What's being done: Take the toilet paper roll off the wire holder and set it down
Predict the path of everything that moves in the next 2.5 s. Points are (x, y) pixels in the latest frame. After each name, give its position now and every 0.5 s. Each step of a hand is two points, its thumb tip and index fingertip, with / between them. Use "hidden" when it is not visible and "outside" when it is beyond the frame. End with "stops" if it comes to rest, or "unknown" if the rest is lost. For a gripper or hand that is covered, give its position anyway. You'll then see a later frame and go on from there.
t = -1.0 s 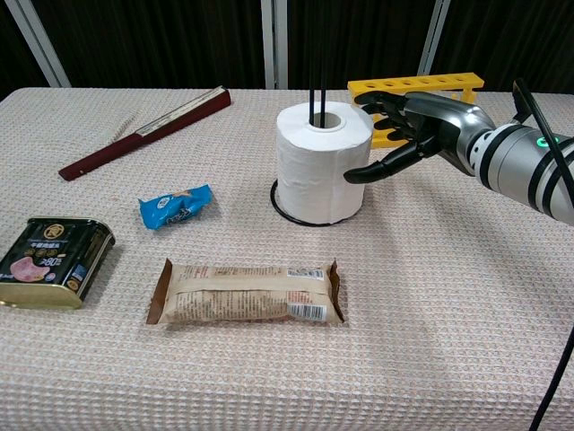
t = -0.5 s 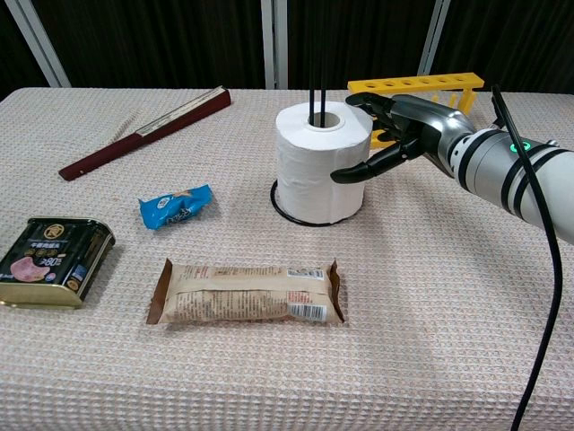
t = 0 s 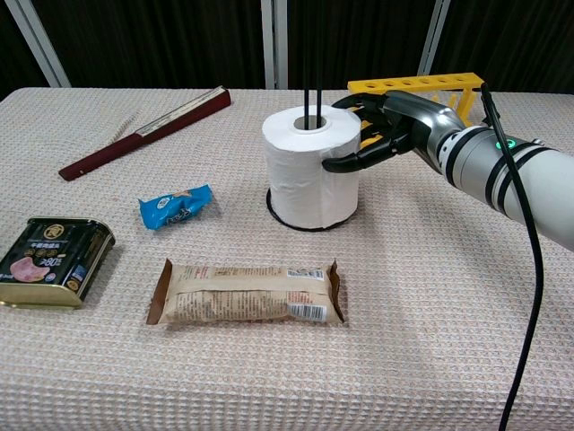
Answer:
white toilet paper roll: (312, 167) (306, 126) hidden (487, 68) (468, 164) (467, 189)
black wire holder: (312, 124) (308, 127) (300, 125) stops
five-fingered robot hand: (324, 164)/(330, 107) (320, 119)/(326, 63) outside (522, 73)/(534, 2) (490, 178)/(493, 97) outside

